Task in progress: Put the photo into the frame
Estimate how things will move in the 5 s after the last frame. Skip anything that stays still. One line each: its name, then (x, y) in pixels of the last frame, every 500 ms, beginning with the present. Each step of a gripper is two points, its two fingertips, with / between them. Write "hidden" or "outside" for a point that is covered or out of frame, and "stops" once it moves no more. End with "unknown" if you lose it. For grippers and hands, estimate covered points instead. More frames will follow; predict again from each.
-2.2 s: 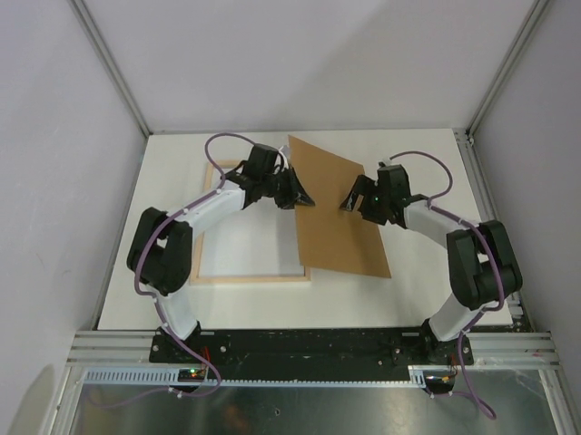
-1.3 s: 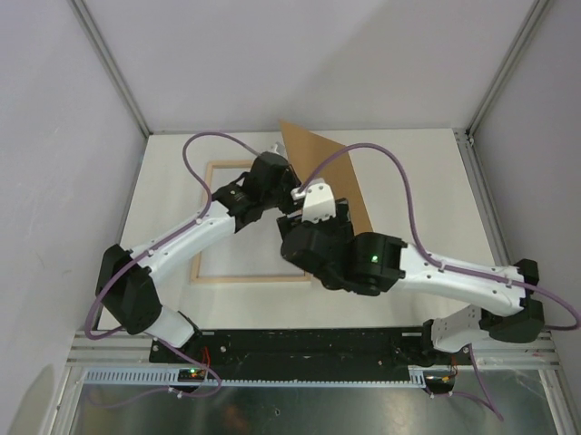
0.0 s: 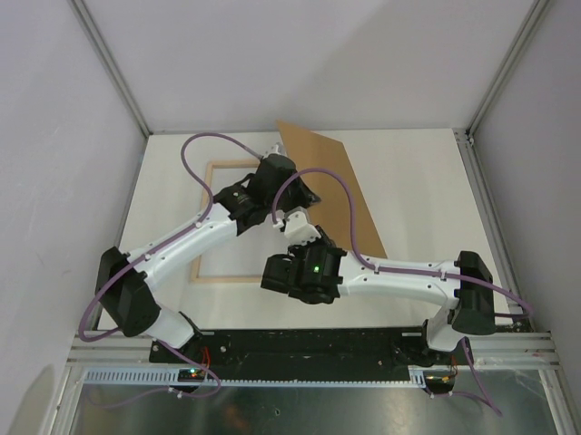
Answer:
brown backing board: (331, 197) (330, 194) (335, 175) (339, 155) (320, 167) (311, 178) (311, 182) (316, 191) (313, 185) (309, 195) (305, 207)
light wooden picture frame: (253, 220) (253, 220) (253, 220) (253, 220) (253, 220) (261, 220) (277, 219) (300, 219) stops
robot's left gripper: (319, 199)/(319, 199) (315, 188)/(329, 178) (284, 145)/(307, 127) (182, 150)/(190, 138) (184, 204)/(184, 204) (193, 216)/(193, 216) (222, 215)/(222, 215) (241, 220)/(241, 220) (242, 210)/(242, 210) (244, 212)/(244, 212) (246, 219)/(246, 219)
robot's right gripper: (327, 243)/(333, 240) (335, 238)/(335, 238) (347, 226)/(347, 226) (367, 191)/(367, 191) (347, 189)/(347, 189) (342, 196)/(342, 196) (347, 202)/(347, 202) (351, 211)/(351, 211) (352, 207)/(352, 207) (349, 221)/(349, 221) (343, 226)/(343, 226)

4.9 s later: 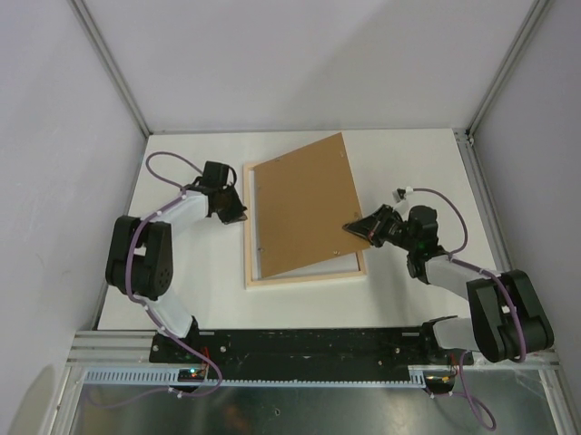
brown backing board: (305, 207) (303, 209) (301, 209) (300, 209) (300, 211) (300, 215) (300, 218) (300, 218) (300, 218) (291, 218) (284, 217)
light wooden picture frame: (300, 219) (300, 219) (300, 219) (300, 219) (300, 219) (300, 219) (300, 219) (300, 219) (300, 219) (291, 219) (284, 218)
robot's right gripper: (345, 225)/(345, 225) (341, 228)/(341, 228) (337, 229)/(337, 229) (335, 230)/(335, 230) (334, 232)/(335, 233) (341, 236)/(351, 240) (350, 227)/(366, 231) (357, 233)/(363, 234) (356, 234)/(362, 234) (345, 237)/(355, 237) (339, 236)/(354, 236)

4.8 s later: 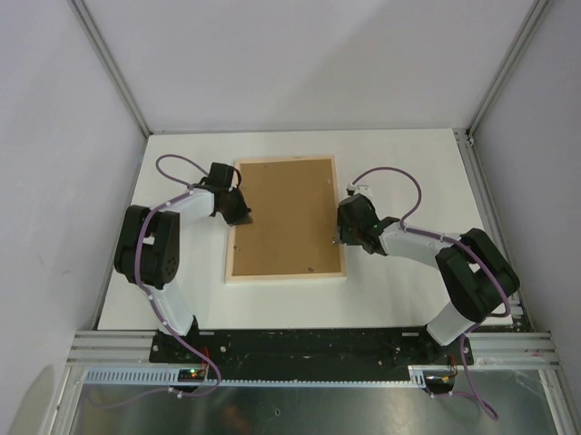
robot's left gripper: (251, 221)/(251, 221) (214, 217)/(214, 217) (226, 220)/(226, 220) (226, 216)/(226, 216) (235, 218)/(235, 218) (237, 220)/(237, 220) (238, 222)/(238, 222) (238, 222)/(238, 222) (237, 222)/(237, 222) (233, 225)/(236, 223) (237, 234)/(246, 229)

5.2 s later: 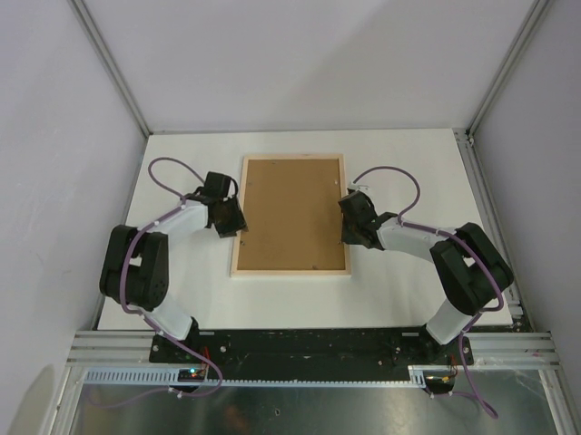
robot's left gripper: (236, 234)/(246, 230) (229, 238)/(240, 234) (230, 242)/(242, 238) (234, 240)/(239, 239) (234, 240)/(239, 239) (235, 240)/(240, 239) (235, 240)/(240, 239) (235, 240)/(240, 239) (235, 239)/(239, 237) (233, 215)/(238, 215) (237, 202)/(244, 202)
robot's right gripper: (347, 237)/(347, 237) (346, 237)/(346, 237) (345, 237)/(346, 237) (345, 237)/(346, 237) (345, 237)/(345, 237) (345, 240)/(349, 240) (341, 241)/(352, 242) (340, 241)/(349, 242) (344, 241)/(347, 241) (327, 252)/(335, 253) (311, 263)/(332, 263)

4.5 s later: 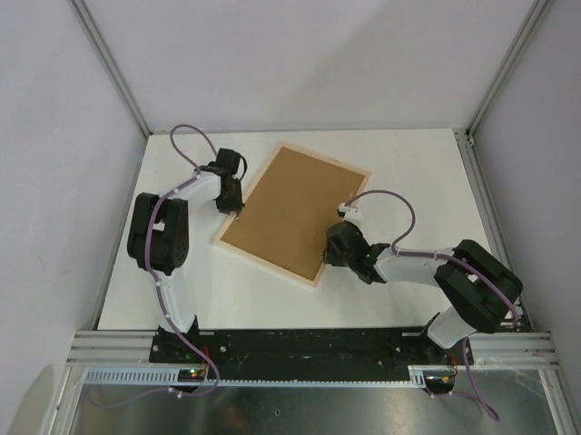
brown backing board: (294, 212) (298, 206) (300, 205) (300, 205) (300, 205) (303, 213) (309, 228) (313, 238) stops
light wooden picture frame: (294, 212) (298, 206) (300, 205) (300, 205) (300, 205) (303, 213) (309, 228) (313, 238) stops
robot's left gripper: (233, 213)/(238, 213) (236, 199)/(244, 199) (215, 197)/(228, 189) (231, 239)/(242, 227) (239, 241)/(248, 231) (243, 240)/(244, 238) (249, 217)/(249, 217) stops
robot's right gripper: (324, 254)/(333, 254) (312, 262)/(333, 262) (331, 242)/(352, 246) (345, 234)/(366, 240) (345, 235)/(366, 241) (346, 235)/(366, 241) (360, 231)/(381, 237) (372, 233)/(396, 240) (373, 225)/(396, 231) (372, 218)/(393, 225) (377, 216)/(386, 219)

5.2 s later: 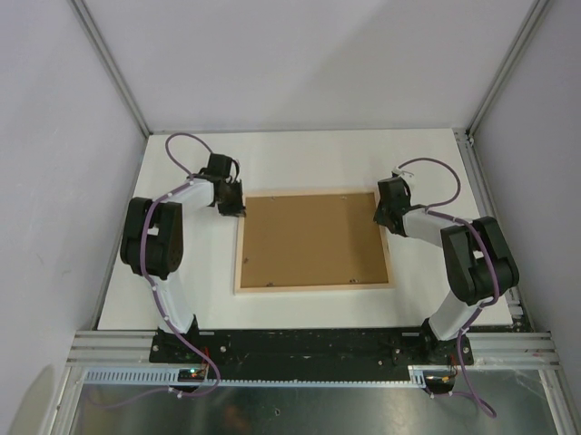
brown backing board: (312, 240) (309, 233) (307, 228) stops
light wooden picture frame: (312, 240) (309, 233) (307, 228) stops
robot's left gripper: (244, 215)/(244, 215) (239, 215)/(250, 213) (230, 234)/(248, 232) (232, 230)/(247, 231) (231, 230)/(244, 231) (227, 229)/(240, 230) (230, 228)/(244, 228) (233, 228)/(239, 229) (234, 228)/(237, 228) (230, 228)/(237, 228) (215, 231)/(228, 220)
robot's right gripper: (381, 217)/(383, 218) (381, 217)/(384, 218) (381, 217)/(384, 217) (381, 217)/(383, 217) (380, 216)/(383, 217) (380, 216)/(382, 217) (380, 216)/(382, 217) (380, 216)/(382, 217) (380, 216)/(382, 217) (374, 219)/(385, 222) (371, 209)/(391, 215)

